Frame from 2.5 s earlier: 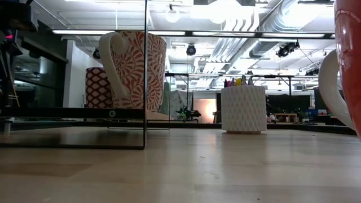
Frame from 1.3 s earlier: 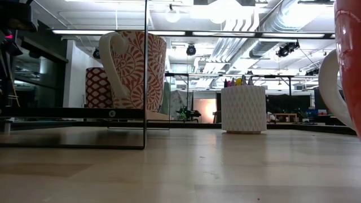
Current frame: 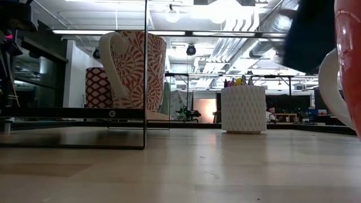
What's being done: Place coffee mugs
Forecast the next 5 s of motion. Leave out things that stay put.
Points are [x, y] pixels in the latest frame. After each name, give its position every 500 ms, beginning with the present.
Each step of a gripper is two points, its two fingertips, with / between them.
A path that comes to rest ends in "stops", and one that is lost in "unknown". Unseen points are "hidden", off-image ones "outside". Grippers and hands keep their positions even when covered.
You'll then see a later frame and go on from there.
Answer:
blue mug with white handle: [316, 31] hidden hidden [151, 1] [132, 3] [117, 6] hidden hidden [63, 14] [67, 25] [86, 31]
robot's left gripper: [2, 72]/outside [2, 72]/outside outside outside outside stops
robot's right gripper: [310, 27]/[310, 27] outside outside outside outside outside outside outside outside outside outside

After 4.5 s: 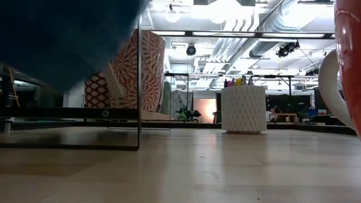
blue mug with white handle: [67, 25] [86, 31] [82, 6] [86, 22] [121, 50] [127, 66] [124, 78] [121, 90] [121, 90] [121, 90] [112, 91]
robot's right gripper: outside outside outside outside outside [181, 20]/[181, 20] outside outside outside outside outside

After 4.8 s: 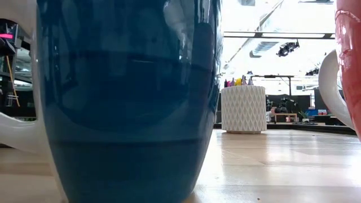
blue mug with white handle: [121, 90] [98, 91] [75, 92] [53, 91] [34, 81] [16, 72] [8, 68] stops
black metal shelf rack: [79, 76] [79, 76] [79, 76] [80, 76] [84, 76] [89, 76] stops
white mug with red leaf pattern: hidden hidden hidden [137, 70] [141, 71] [146, 72] stops
robot's right gripper: outside [251, 17]/[244, 26] [226, 26]/[223, 30] [157, 45]/[157, 49] [77, 34]/[79, 38] [62, 29]/[64, 33] outside outside outside outside outside

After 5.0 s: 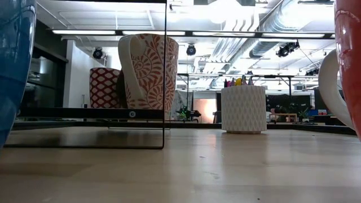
orange-red mug with white handle: [353, 73] [285, 79] [204, 82] [148, 79] [139, 78] [137, 83] [135, 88] stops
robot's right gripper: outside outside [199, 51]/[199, 52] [143, 22]/[143, 22] [137, 25]/[139, 32] [135, 10]/[141, 29] outside outside outside [242, 38]/[241, 40] outside/[225, 5]

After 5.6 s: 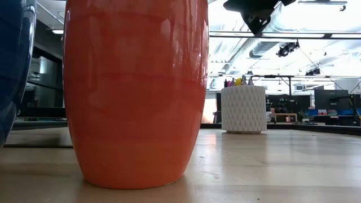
robot's left gripper: outside outside outside outside outside outside outside [54, 27]/[10, 2] [32, 68]/outside outside outside
robot's right gripper: outside/[227, 6] [234, 3]/[230, 12] [250, 31]/[245, 37] [262, 37]/[256, 44] [268, 45]/[261, 51] [269, 48]/[262, 54] [269, 48]/[262, 54] [269, 49]/[263, 55] [270, 50]/[263, 55] [270, 50]/[263, 56] [268, 53]/[262, 58]

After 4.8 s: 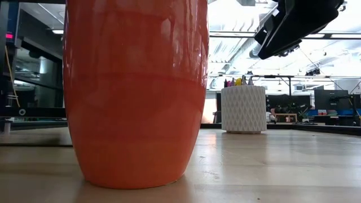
blue mug with white handle: hidden hidden hidden hidden [75, 43] [77, 72] [83, 80] [86, 80] stops
robot's left gripper: outside outside outside outside [86, 39]/[86, 39] [88, 64]/[88, 64] [93, 71]/[93, 71] [99, 74]/[98, 74] [100, 70]/[98, 70] [99, 39]/[98, 36] outside

